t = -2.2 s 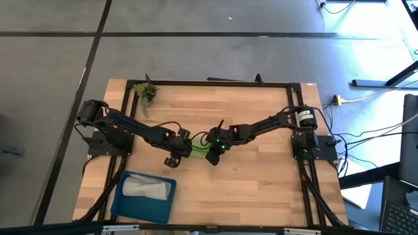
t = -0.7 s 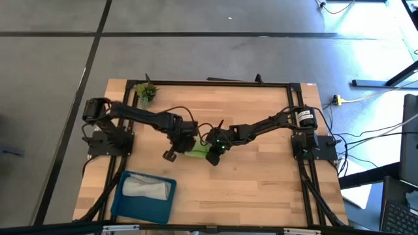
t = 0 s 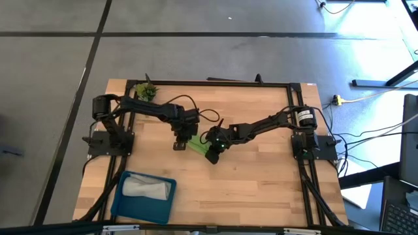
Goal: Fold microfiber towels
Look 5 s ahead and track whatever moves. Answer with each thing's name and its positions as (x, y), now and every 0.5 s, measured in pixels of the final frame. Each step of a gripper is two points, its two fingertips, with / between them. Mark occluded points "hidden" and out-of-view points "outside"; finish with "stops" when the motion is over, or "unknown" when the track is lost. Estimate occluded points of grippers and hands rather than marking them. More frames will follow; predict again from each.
robot's left gripper: (187, 142)/(187, 142) (186, 142)/(186, 142) (186, 142)/(186, 142) (186, 142)/(186, 142) (186, 144)/(186, 144) (186, 146)/(186, 146) (187, 149)/(187, 149) (187, 149)/(187, 149) (186, 148)/(186, 148) (185, 140)/(184, 148) (186, 135)/(183, 150)
robot's right gripper: (209, 155)/(209, 155) (208, 156)/(209, 155) (206, 157)/(209, 153) (212, 154)/(215, 149) (216, 153)/(216, 147) (221, 151)/(219, 145) stops

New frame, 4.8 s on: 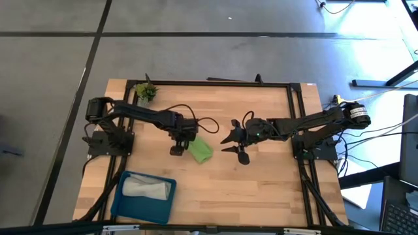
green microfiber towel: (195, 146) (195, 146) (195, 146) (195, 146) (196, 146) (197, 144) (197, 143) (191, 142) (176, 152) (159, 165) (148, 189)
robot's left gripper: (185, 137)/(183, 149) (194, 134)/(187, 149) (198, 137)/(190, 151) (198, 138)/(190, 151) (198, 136)/(191, 150) (198, 136)/(193, 147) (196, 141)/(194, 144) (190, 142)/(190, 142) (179, 140)/(179, 141) (159, 158)/(159, 158) (146, 186)/(146, 186)

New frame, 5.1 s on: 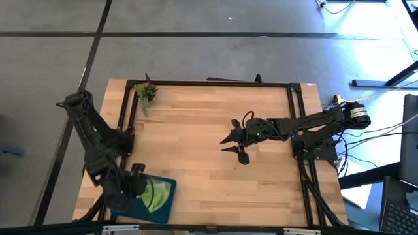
green microfiber towel: (146, 195) (145, 203) stops
robot's left gripper: (145, 192)/(145, 192) (143, 202)/(143, 202) (145, 204)/(145, 204) (146, 205)/(146, 206) (146, 202)/(145, 210) (145, 198)/(143, 216) (150, 190)/(146, 210) (160, 162)/(152, 182) (156, 140)/(149, 159) (159, 135)/(153, 154) (163, 137)/(159, 155)
robot's right gripper: (222, 151)/(220, 144) (224, 158)/(221, 152) (224, 160)/(221, 153) (224, 160)/(221, 153) (224, 160)/(221, 153) (224, 160)/(221, 153) (224, 160)/(221, 153) (224, 160)/(221, 153) (241, 150)/(237, 143) (259, 144)/(256, 136) (268, 145)/(265, 137)

